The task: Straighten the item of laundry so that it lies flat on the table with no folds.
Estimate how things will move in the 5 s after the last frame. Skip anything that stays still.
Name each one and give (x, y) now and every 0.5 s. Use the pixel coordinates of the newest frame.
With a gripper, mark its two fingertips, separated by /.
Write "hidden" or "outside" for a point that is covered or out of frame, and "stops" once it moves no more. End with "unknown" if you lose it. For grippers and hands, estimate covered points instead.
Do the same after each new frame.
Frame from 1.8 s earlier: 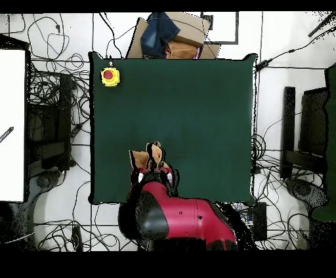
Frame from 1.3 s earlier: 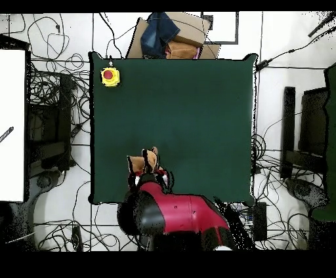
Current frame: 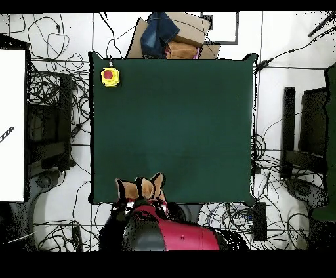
tan towel: (145, 190) (144, 180) (151, 162) (152, 163) (149, 161) (147, 157) (147, 148) (148, 134) (151, 119) (153, 111) (152, 114)
gripper: (148, 196)/(149, 196) (154, 178)/(154, 178) (158, 162)/(158, 162) (154, 167)/(154, 167) (150, 161)/(150, 161) (148, 153)/(148, 153) (147, 148)/(147, 148) (152, 131)/(152, 131) (155, 111)/(155, 111) (157, 103)/(157, 103) (156, 108)/(156, 108)

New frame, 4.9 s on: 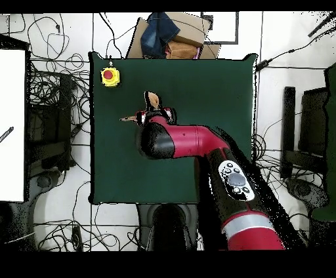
tan towel: (152, 114) (152, 116) (152, 118) (153, 124) (155, 130) (156, 133) (159, 136) (162, 139) (160, 142) (154, 146) (154, 149)
gripper: (156, 108)/(156, 108) (156, 111)/(156, 111) (155, 114)/(155, 114) (158, 128)/(158, 128) (159, 136)/(159, 136) (161, 136)/(161, 136) (166, 137)/(167, 137) (166, 141)/(167, 140) (155, 147)/(156, 147) (148, 152)/(148, 152) (150, 154)/(150, 154)

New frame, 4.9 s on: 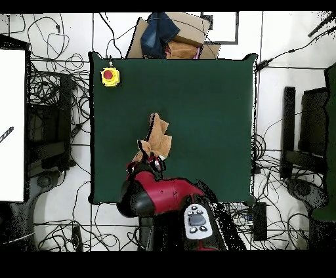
tan towel: (153, 148) (158, 150) (176, 156) (176, 155) (176, 155) (176, 155) (176, 156) (179, 159) stops
gripper: (149, 154)/(149, 154) (159, 154)/(159, 154) (183, 155)/(183, 155) (180, 153)/(180, 153) (181, 153)/(181, 153) (181, 153)/(181, 153) (177, 154)/(185, 153) (176, 155)/(186, 153) (176, 153)/(186, 150) (168, 150)/(178, 147) (171, 148)/(181, 146)

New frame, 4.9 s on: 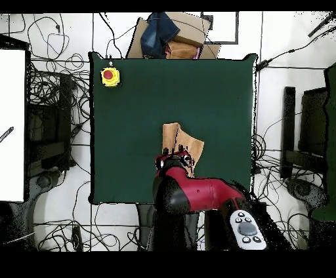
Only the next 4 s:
gripper: (170, 148)/(180, 146) (172, 145)/(182, 143) (173, 141)/(183, 138) (176, 137)/(186, 135) (175, 135)/(185, 133) (181, 129)/(191, 127) (194, 125)/(203, 124) (187, 130)/(196, 129) (177, 133)/(185, 131)

